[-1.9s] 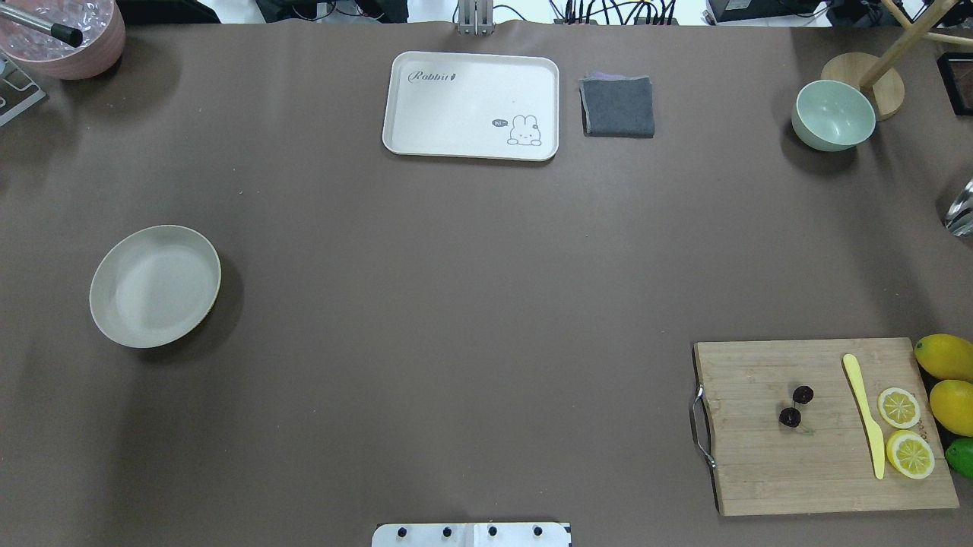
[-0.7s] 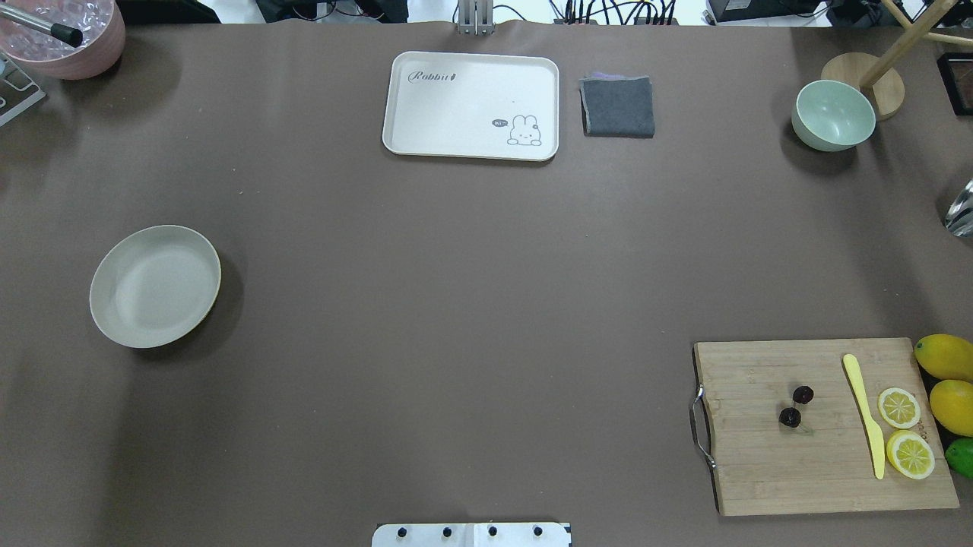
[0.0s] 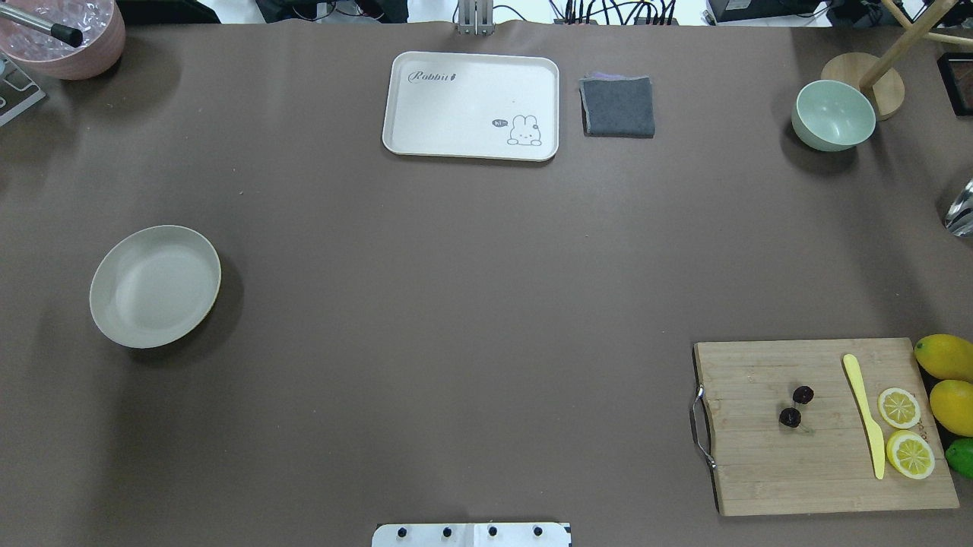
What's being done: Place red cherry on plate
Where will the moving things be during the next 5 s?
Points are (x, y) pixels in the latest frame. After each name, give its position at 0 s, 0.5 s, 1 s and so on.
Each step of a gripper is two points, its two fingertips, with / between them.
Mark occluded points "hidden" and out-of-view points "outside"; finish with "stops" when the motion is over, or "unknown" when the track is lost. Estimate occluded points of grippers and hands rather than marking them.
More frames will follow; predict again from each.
round cream plate: (155, 286) (155, 286) (155, 286) (155, 286) (155, 286) (155, 286) (155, 286) (155, 286) (152, 287) (160, 292) (166, 243)
robot's left gripper: outside outside/(22, 211) (26, 223)/(74, 224) (48, 233)/(95, 232) (66, 242)/(112, 241) (70, 251)/(115, 251) (87, 263)/(131, 264) (98, 268)/(131, 269) (104, 277)/(107, 277) (103, 276)/(106, 277) (98, 238)/(100, 238)

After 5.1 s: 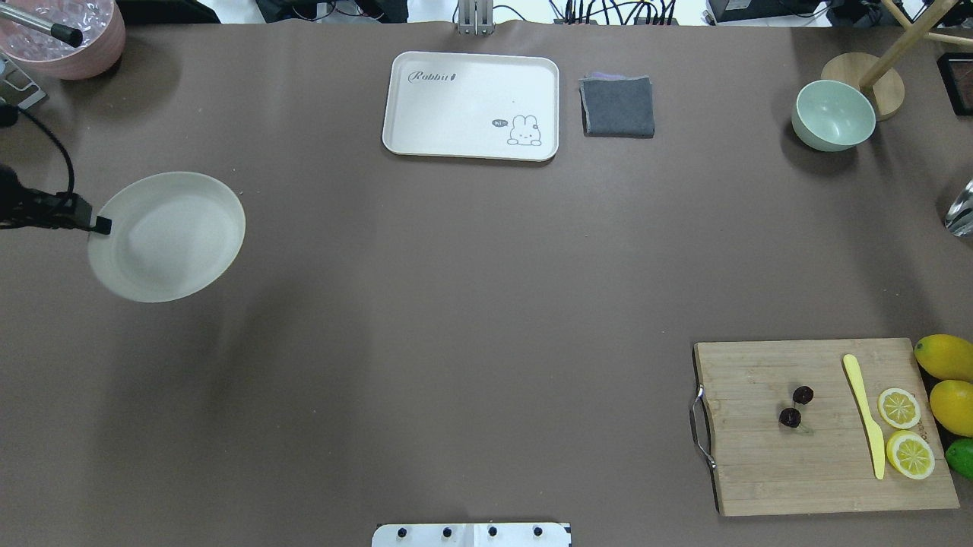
round cream plate: (167, 237) (267, 178) (402, 216) (470, 288) (481, 325) (493, 330) stops
robot's left gripper: (105, 229)/(108, 229) (199, 168)/(202, 168) (335, 218)/(338, 218) (399, 286)/(402, 285) (415, 320)/(419, 320) (430, 323)/(433, 322) (424, 317)/(442, 317) (367, 267)/(420, 265) (175, 182)/(228, 185) outside outside

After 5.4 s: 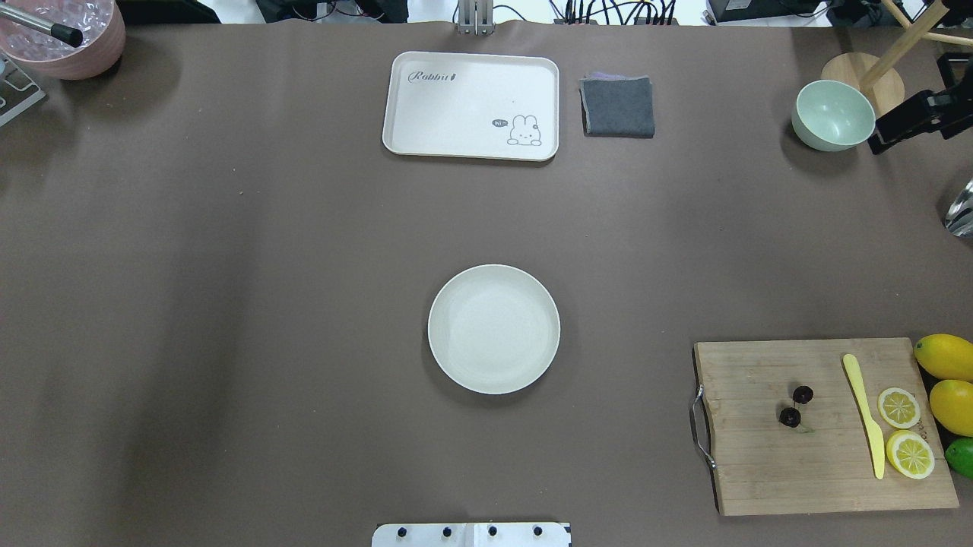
pair of dark red cherries: (797, 406) (797, 406) (797, 406) (797, 406) (797, 406) (797, 406) (797, 406) (797, 406) (785, 406) (776, 401) (770, 373)
robot's right gripper: (873, 148)/(938, 134) (772, 208)/(843, 203) (824, 278)/(902, 276) (883, 315)/(960, 317) (803, 352)/(873, 359) (764, 380)/(829, 387) (754, 392)/(813, 400) (758, 397)/(811, 404) (770, 400)/(791, 403) (770, 399)/(778, 400) (770, 373)/(778, 375)

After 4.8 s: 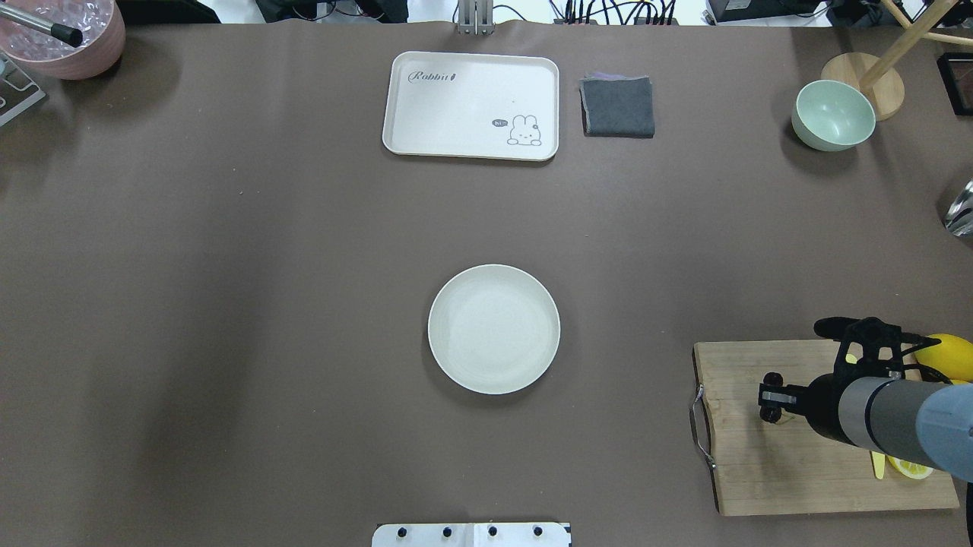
pair of dark red cherries: (772, 398) (752, 340) (637, 289) (547, 296) (478, 304) (484, 316) (503, 318) stops
robot's right gripper: (767, 392)/(775, 393) (752, 335)/(760, 337) (624, 277)/(633, 279) (517, 283)/(525, 284) (478, 303)/(485, 304) (484, 313)/(491, 314) (495, 316)/(514, 318) (484, 303)/(542, 307) (574, 259)/(642, 256) (733, 218)/(800, 205) (939, 218)/outside

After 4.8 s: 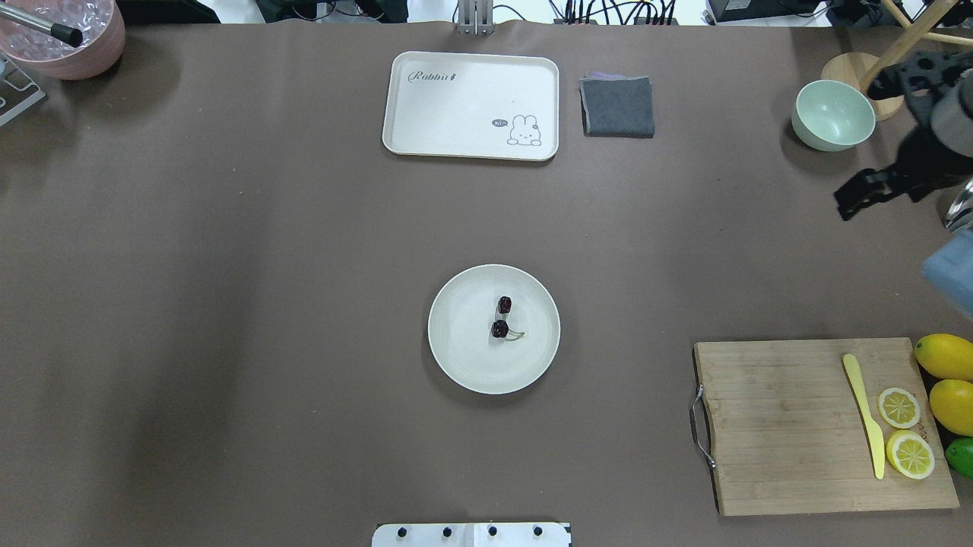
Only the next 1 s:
robot's right gripper: (847, 215)/(912, 197) outside outside

